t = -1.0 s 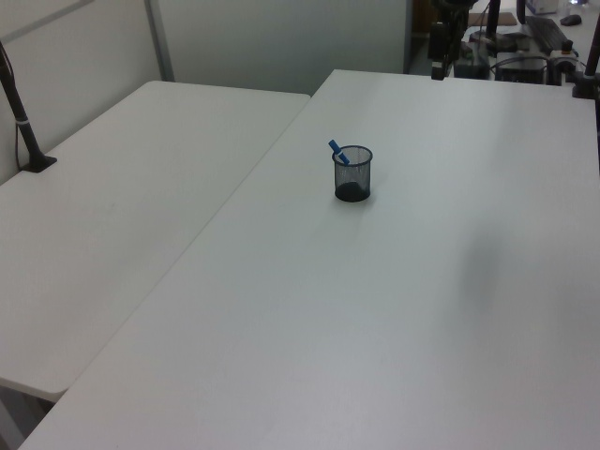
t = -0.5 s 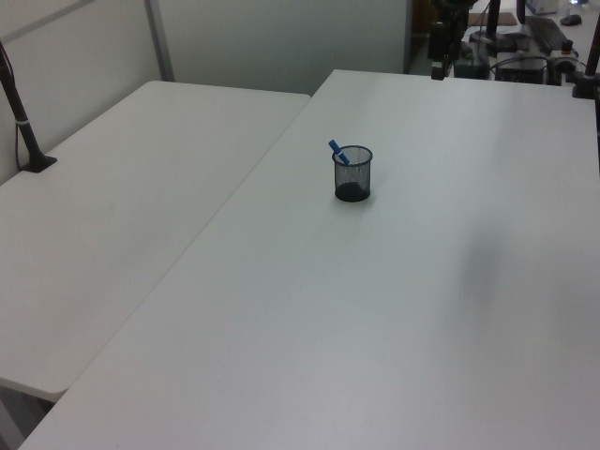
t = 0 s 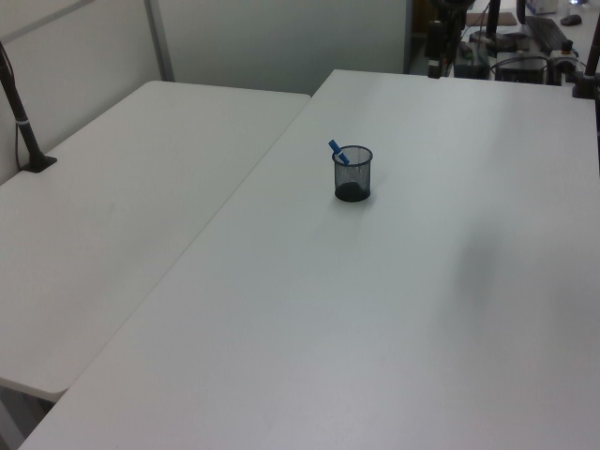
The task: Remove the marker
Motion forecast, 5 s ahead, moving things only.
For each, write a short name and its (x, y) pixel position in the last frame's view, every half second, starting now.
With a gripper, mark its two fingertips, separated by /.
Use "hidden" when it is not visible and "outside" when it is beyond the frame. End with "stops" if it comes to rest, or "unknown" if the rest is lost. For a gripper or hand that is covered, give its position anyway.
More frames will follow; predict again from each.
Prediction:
blue and white marker: (349, 167) (349, 167) (349, 167) (349, 167) (349, 167) (350, 167) (350, 165) (348, 155) (350, 126) (357, 152) (356, 222)
gripper: (449, 58)/(434, 76) (403, 77)/(387, 94) (367, 91)/(351, 109) (349, 115)/(332, 133) (343, 134)/(331, 148) (339, 143)/(333, 150) (338, 145)/(334, 150) (334, 134)/(331, 138) (338, 94)/(333, 98) (341, 129)/(336, 133) (337, 204)/(333, 209)

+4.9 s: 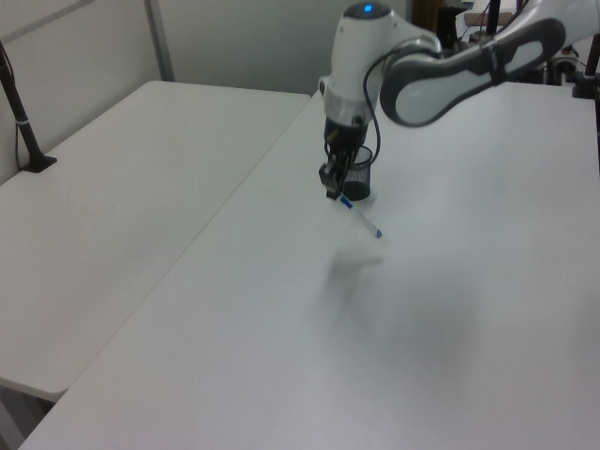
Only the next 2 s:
blue and white marker: (356, 212) (355, 252) stops
gripper: (336, 191)/(332, 195) (342, 233)/(337, 240) (343, 231)/(335, 245) (389, 127)/(373, 150) (439, 61)/(423, 81)

